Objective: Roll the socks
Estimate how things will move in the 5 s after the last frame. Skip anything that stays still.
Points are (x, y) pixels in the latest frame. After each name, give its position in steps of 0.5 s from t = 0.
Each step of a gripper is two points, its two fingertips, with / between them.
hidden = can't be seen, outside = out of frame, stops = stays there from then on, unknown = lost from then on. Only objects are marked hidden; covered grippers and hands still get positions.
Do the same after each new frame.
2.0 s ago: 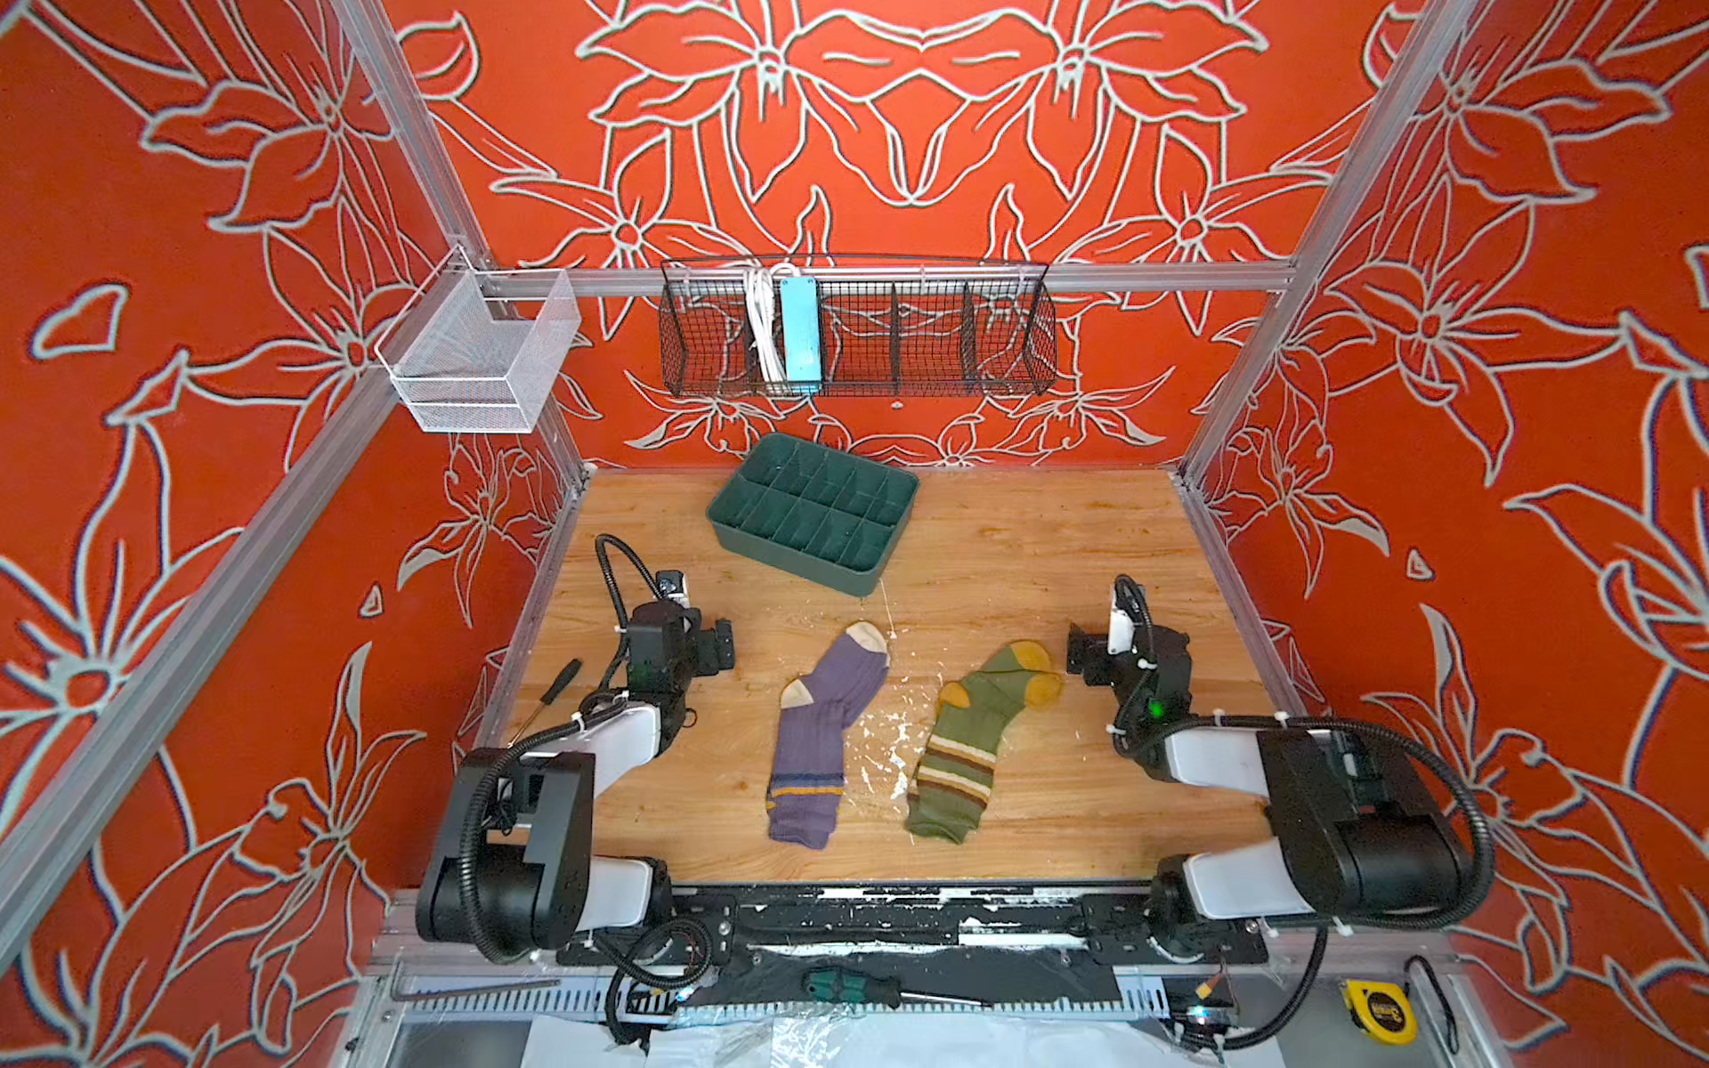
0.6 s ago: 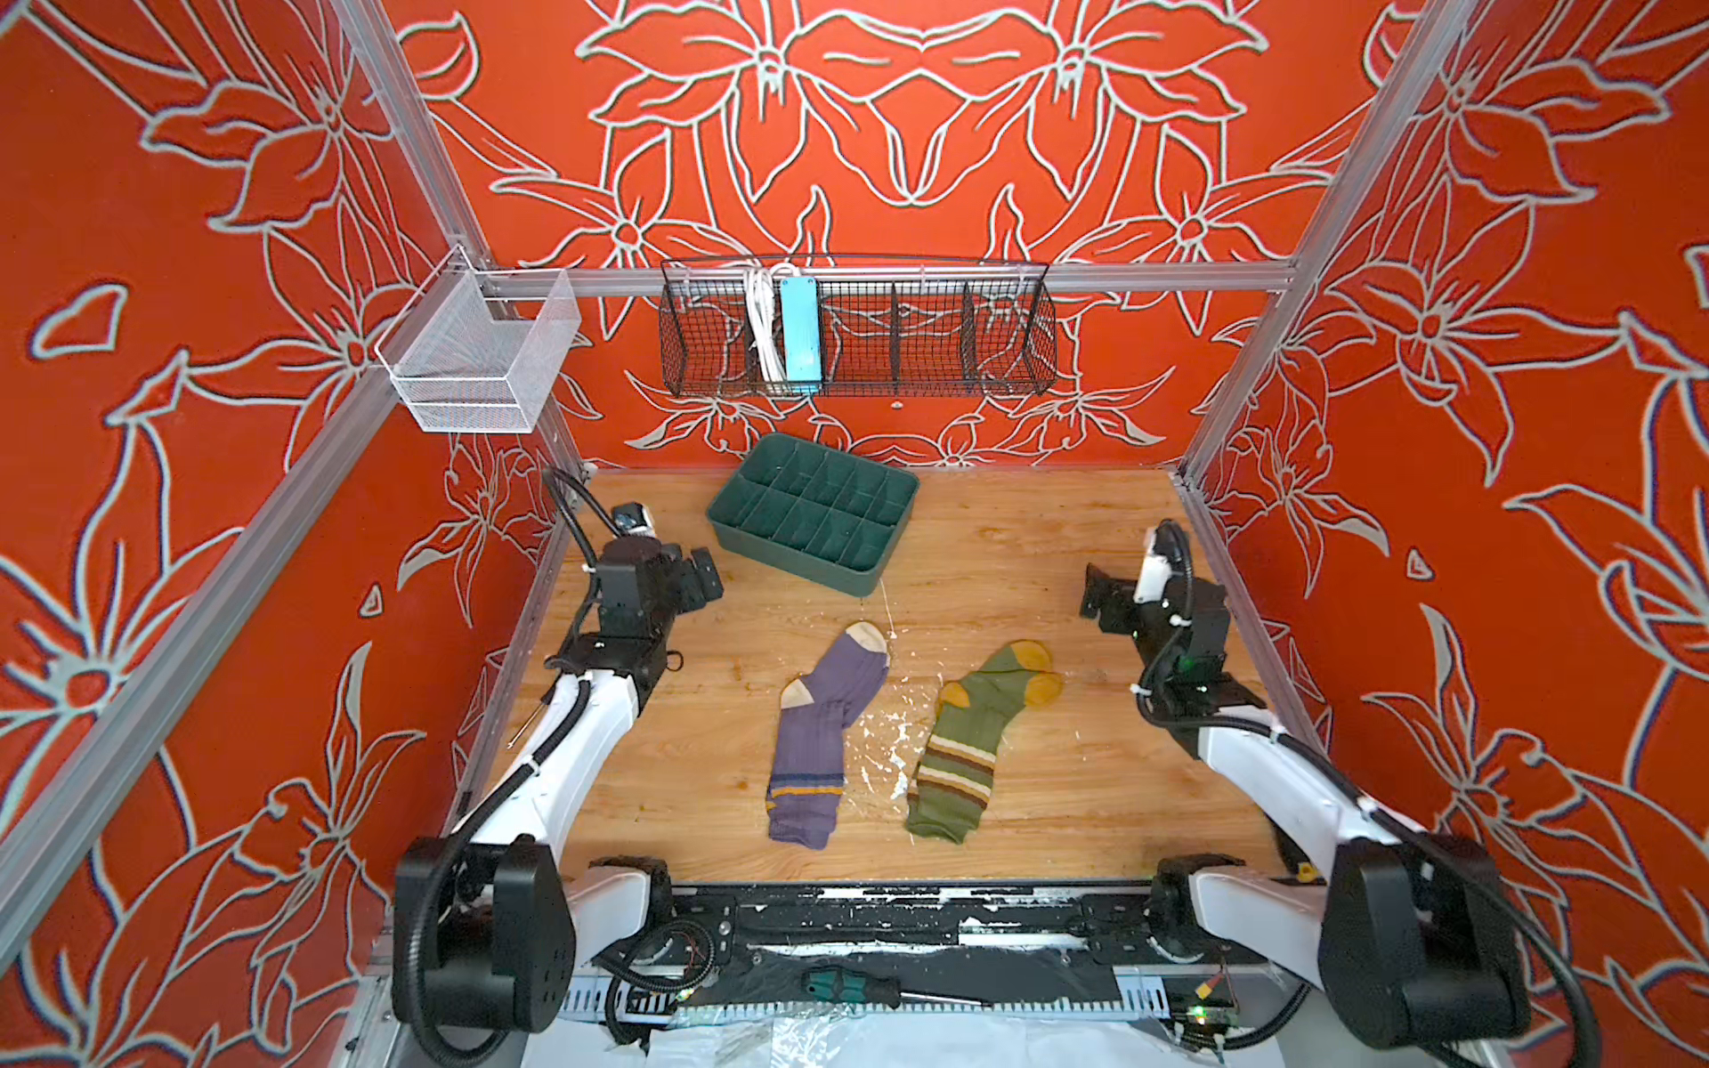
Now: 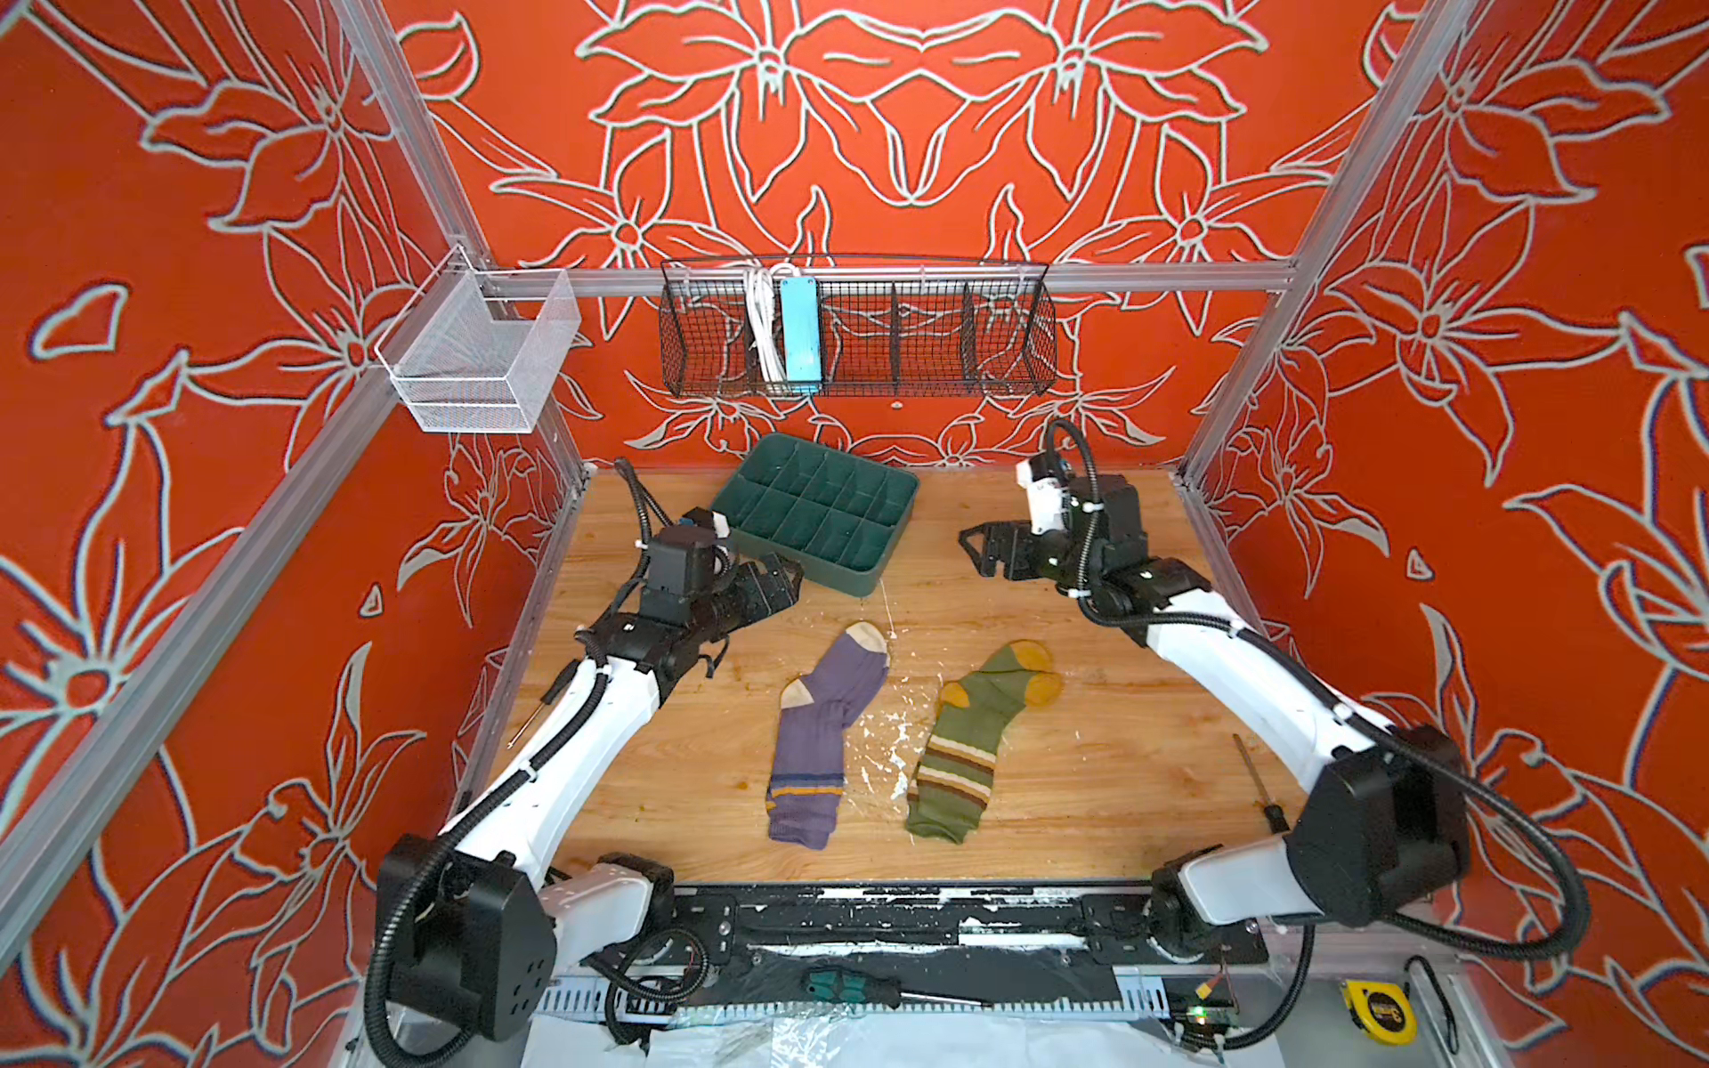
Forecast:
green divided organizer tray: (812, 513) (812, 513) (812, 513) (812, 515) (801, 517) (831, 529) (860, 535) (865, 537) (865, 537) (865, 537) (893, 537)
left gripper: (785, 561)/(796, 598) (796, 579)/(758, 635) (841, 555)/(815, 598) (821, 564)/(806, 589) (772, 557)/(763, 575) (772, 565)/(758, 574) (800, 538)/(790, 563) (810, 546)/(810, 589) (811, 637)/(813, 680) stops
right gripper: (961, 534)/(980, 574) (940, 579)/(945, 619) (948, 617)/(959, 659) (948, 617)/(959, 659) (948, 619)/(959, 662) (948, 619)/(959, 662) (945, 621)/(956, 663) (938, 615)/(946, 656) (925, 596)/(927, 632) (930, 558)/(935, 581) (959, 544)/(968, 558)

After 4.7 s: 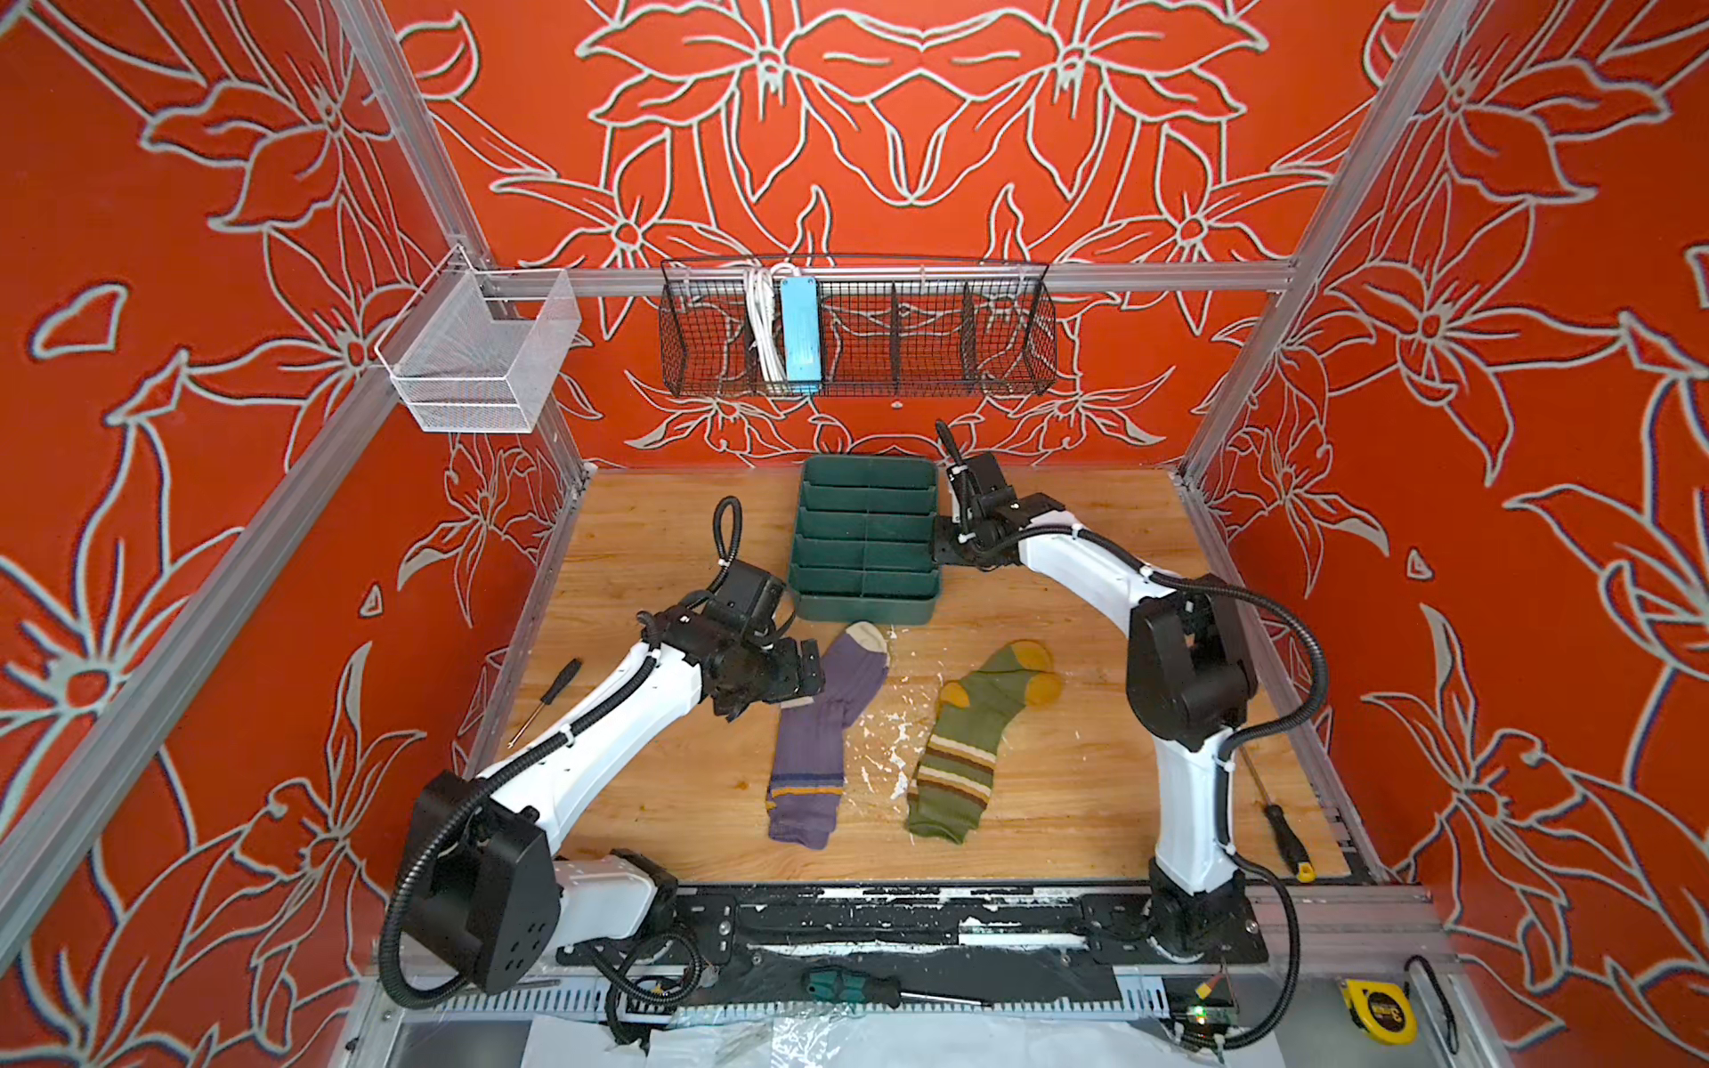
green divided organizer tray: (865, 537) (911, 538) (958, 539) (986, 539) stops
purple striped socks: (820, 732) (820, 732) (820, 732) (820, 732) (820, 732) (820, 732) (824, 702) (828, 673) stops
left gripper: (815, 646)/(820, 692) (816, 642)/(820, 687) (816, 638)/(820, 683) (811, 633)/(814, 680) (798, 645)/(803, 693) (793, 666)/(798, 714) (796, 663)/(800, 712) (802, 654)/(812, 706) (811, 686)/(818, 741) (806, 751)/(795, 804) (777, 748)/(774, 804)
right gripper: (935, 539)/(943, 555) (976, 547)/(985, 560) (1017, 554)/(1027, 566) (990, 559)/(1003, 584) (897, 587)/(909, 629) (870, 629)/(877, 654) (857, 605)/(865, 621) (872, 572)/(885, 596) (918, 600)/(944, 633) (911, 688)/(938, 715) (865, 761)/(879, 788)

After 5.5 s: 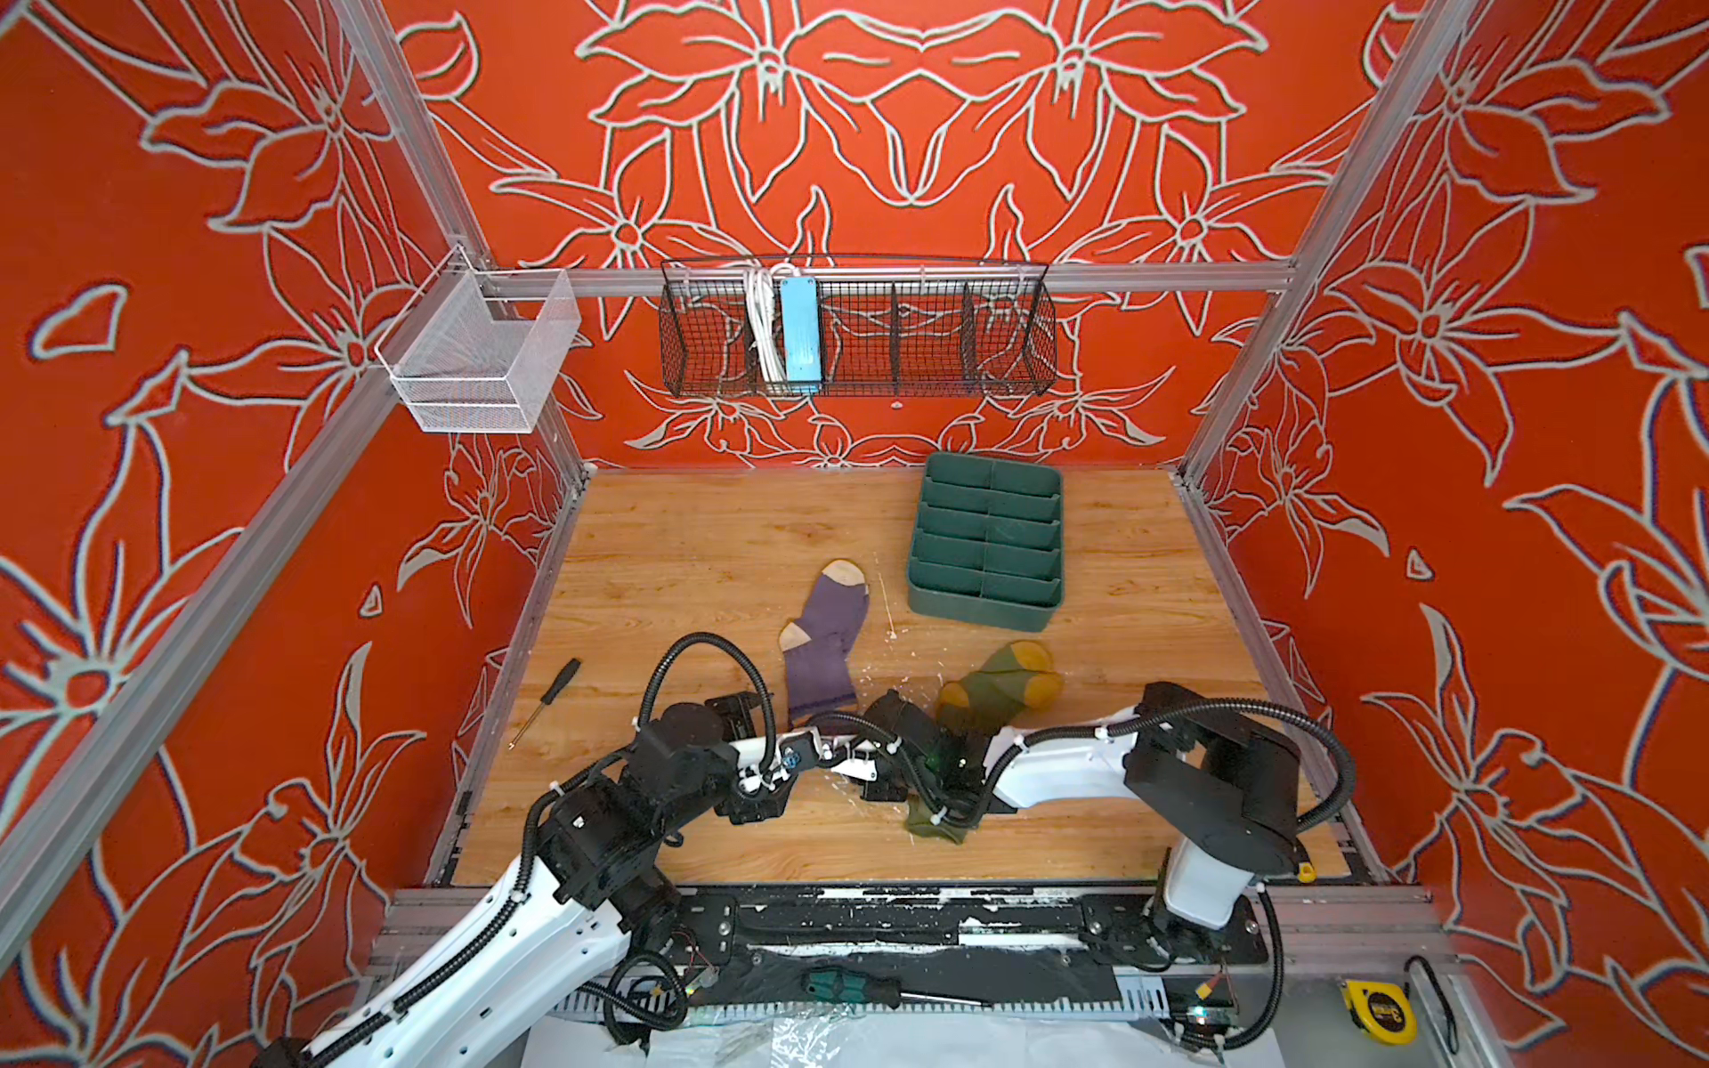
left gripper: (774, 750)/(774, 809) (750, 692)/(782, 788) (748, 689)/(780, 790) (759, 700)/(767, 807) (810, 750)/(798, 840) (861, 781)/(849, 854) (847, 780)/(860, 828) (850, 773)/(866, 804) (858, 779)/(866, 800) (861, 789)/(868, 810) (864, 793)/(872, 813)

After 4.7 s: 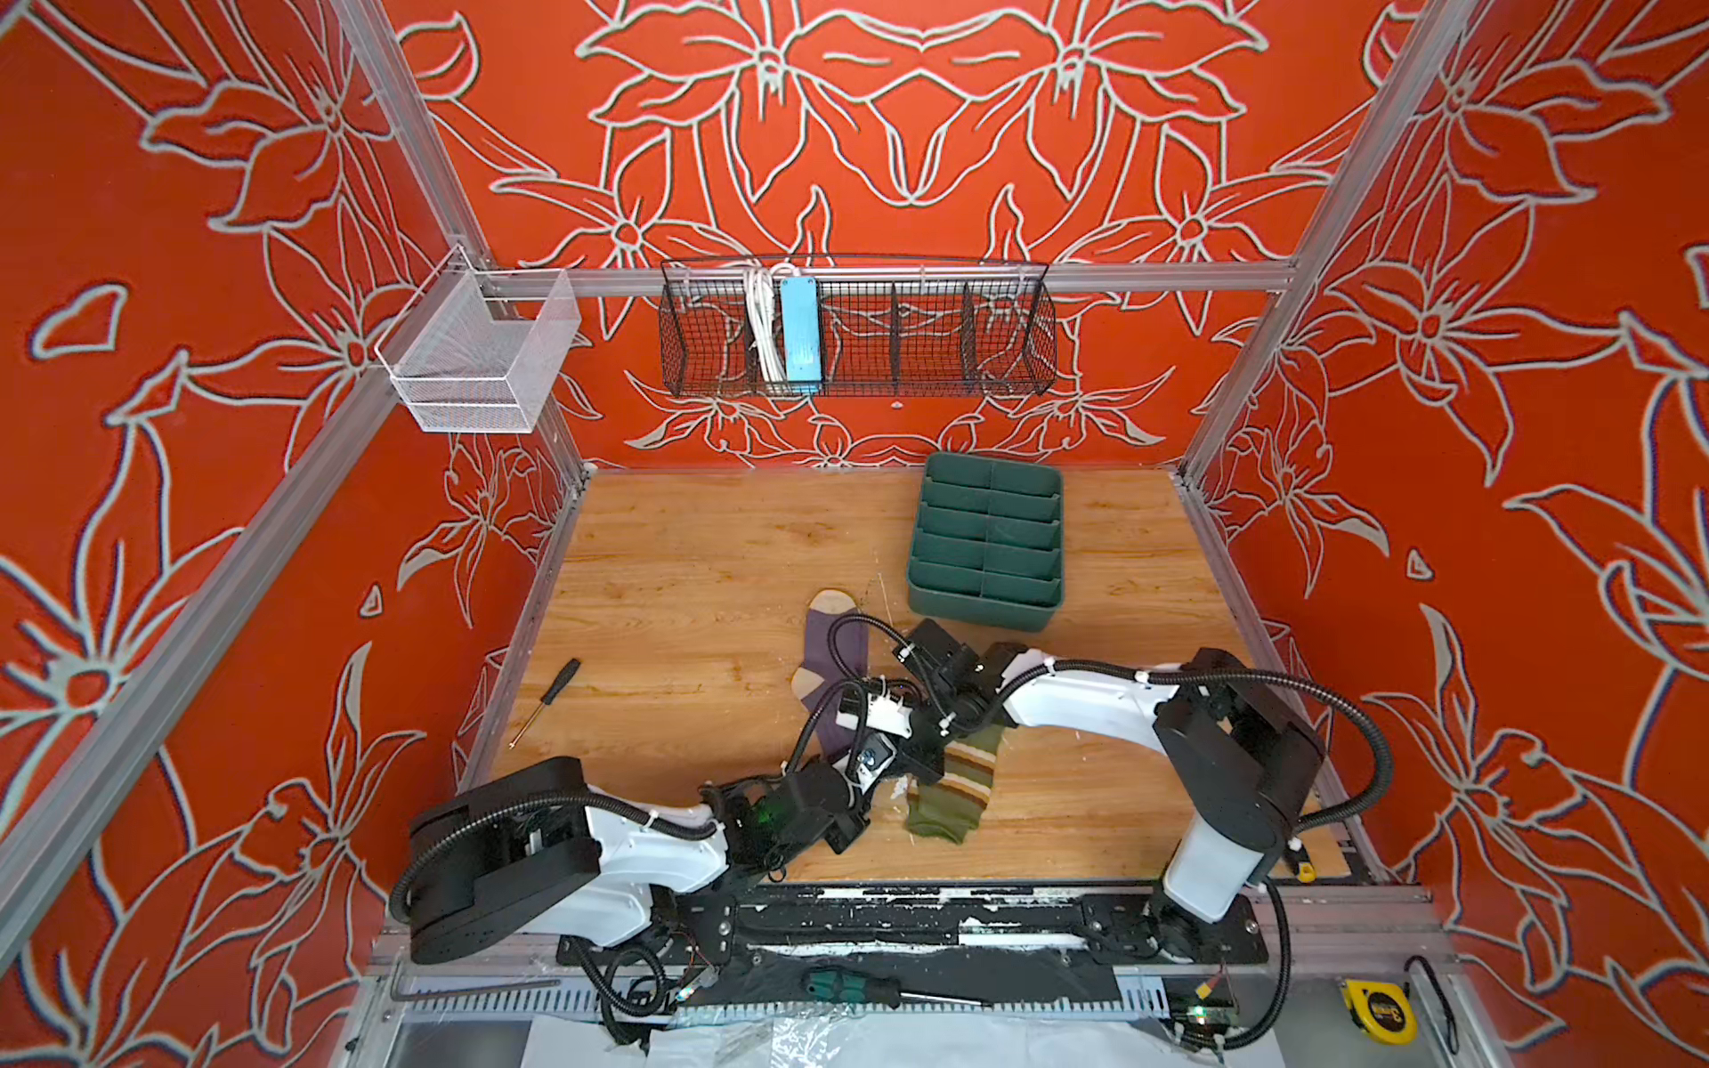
left gripper: (863, 793)/(871, 814) (865, 793)/(873, 812) (852, 790)/(857, 806) (839, 784)/(847, 800) (846, 774)/(857, 790) (839, 767)/(850, 783) (818, 757)/(826, 792) (734, 684)/(799, 728) (787, 711)/(837, 749) (864, 754)/(884, 784) (884, 779)/(892, 804)
right gripper: (881, 756)/(894, 774) (884, 758)/(897, 777) (919, 673)/(956, 710) (903, 734)/(921, 784) (870, 774)/(883, 809) (861, 770)/(874, 802) (874, 757)/(887, 783) (873, 746)/(887, 766) (873, 734)/(888, 753) (873, 722)/(889, 741) (889, 704)/(911, 725)

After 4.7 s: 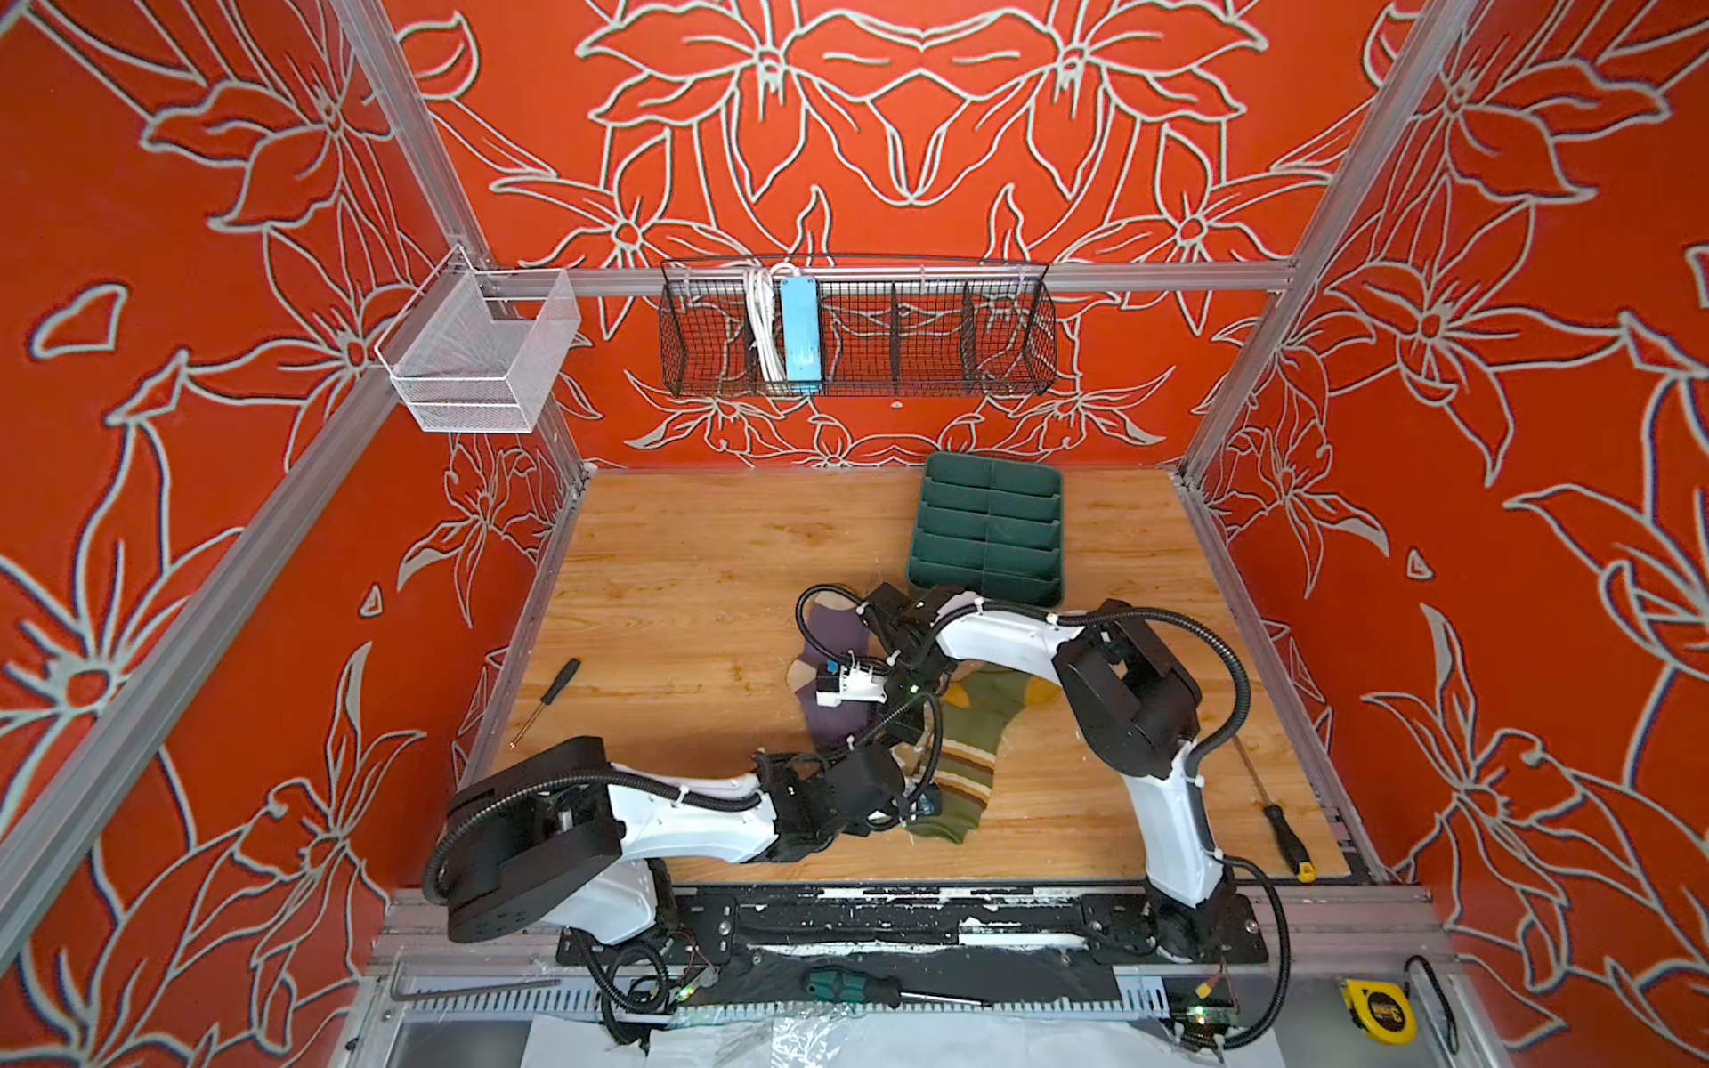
purple striped socks: (836, 692) (836, 697) (837, 704) (843, 714) (844, 716) (844, 716) (844, 716) (843, 724) stops
left gripper: (889, 769)/(900, 796) (882, 784)/(888, 808) (872, 797)/(874, 818) (853, 803)/(851, 824) (839, 789)/(836, 810) (836, 785)/(833, 806) (836, 785)/(833, 806) (829, 741)/(837, 781) (809, 659)/(831, 740) (780, 682)/(768, 780) (820, 798)/(801, 865)
right gripper: (873, 718)/(889, 737) (897, 697)/(922, 719) (924, 677)/(953, 707) (964, 660)/(978, 719) (931, 740)/(942, 794) (903, 771)/(913, 814) (881, 783)/(890, 818) (867, 796)/(877, 823) (864, 805)/(878, 827) (858, 799)/(874, 812) (860, 796)/(876, 806)

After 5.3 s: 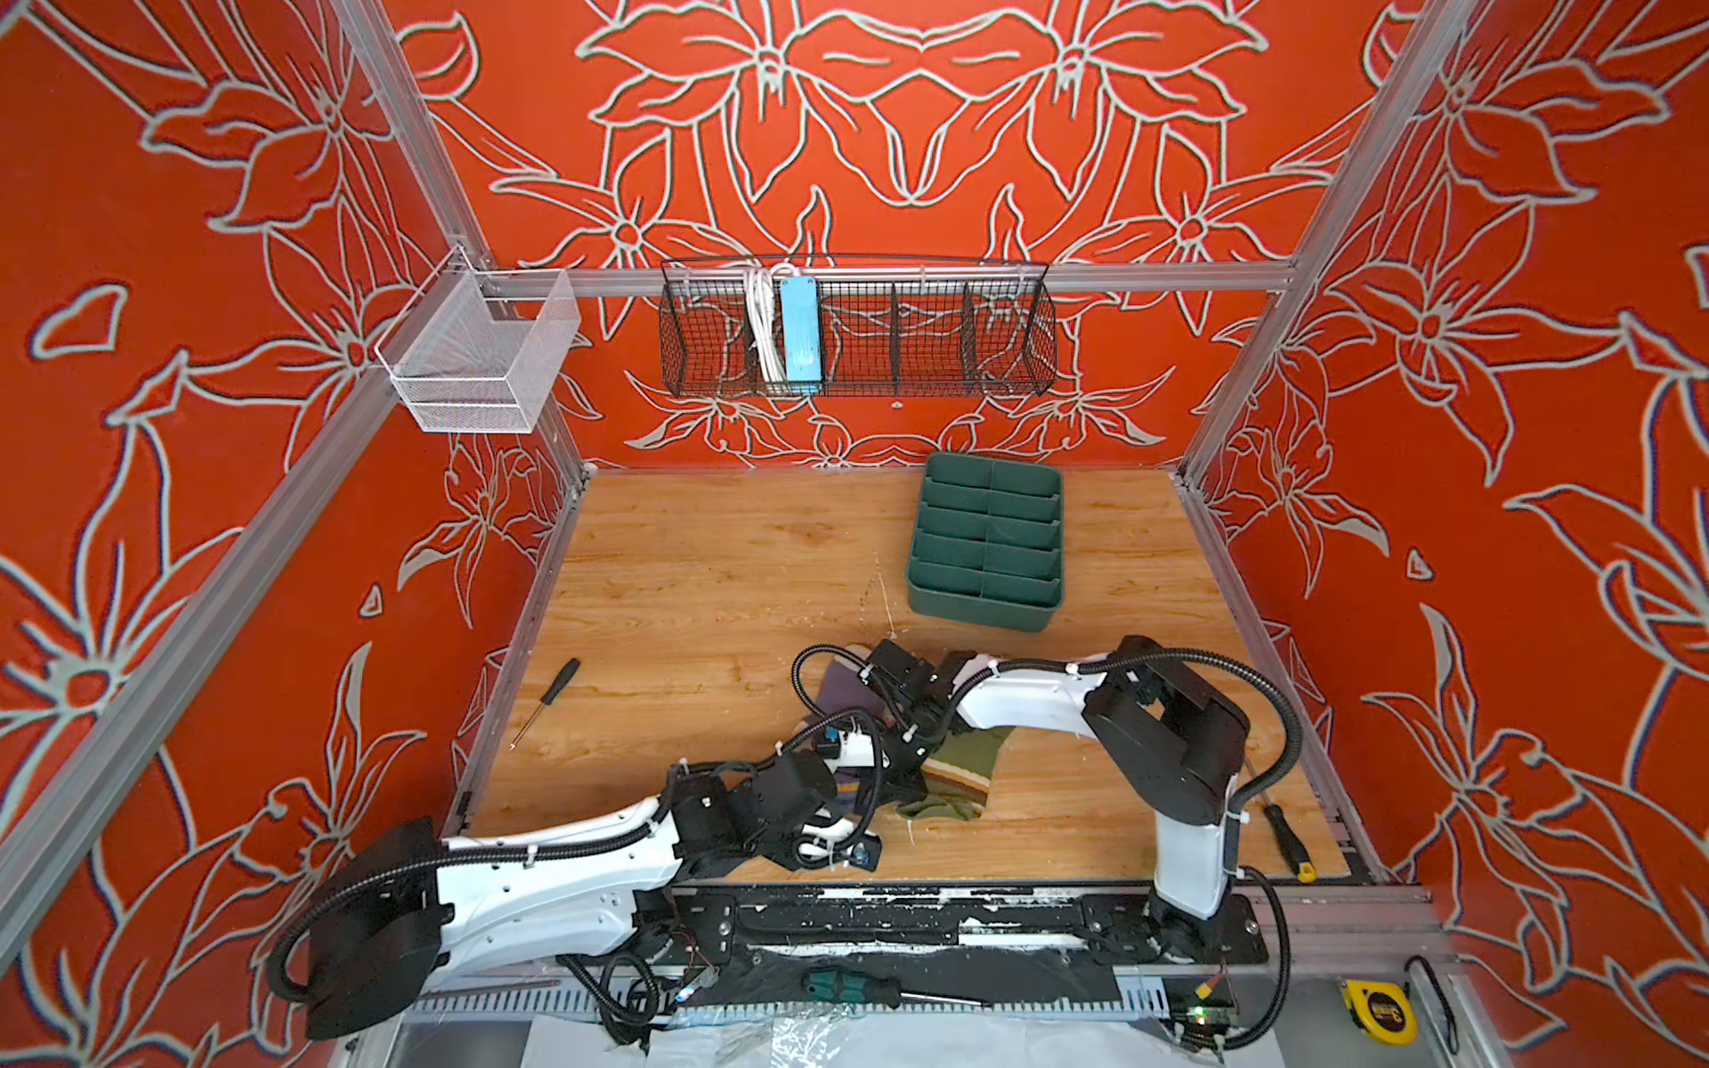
purple striped socks: (841, 734) (843, 730) (844, 723) (844, 708) (844, 696) (842, 686) (841, 684) (841, 684) (841, 706) stops
left gripper: (841, 804)/(830, 852) (850, 801)/(842, 838) (852, 803)/(844, 831) (843, 789)/(837, 811) (837, 768)/(834, 787) (831, 744)/(829, 761) (828, 740)/(826, 756) (826, 740)/(823, 756) (804, 693)/(812, 740) (764, 648)/(771, 739) (765, 704)/(748, 800)
right gripper: (863, 793)/(879, 804) (874, 784)/(890, 797) (899, 776)/(917, 791) (929, 665)/(958, 707) (939, 625)/(984, 684) (906, 737)/(932, 788) (857, 745)/(878, 782) (850, 736)/(870, 764) (852, 761)/(869, 782) (857, 782)/(873, 799) (865, 766)/(882, 778)

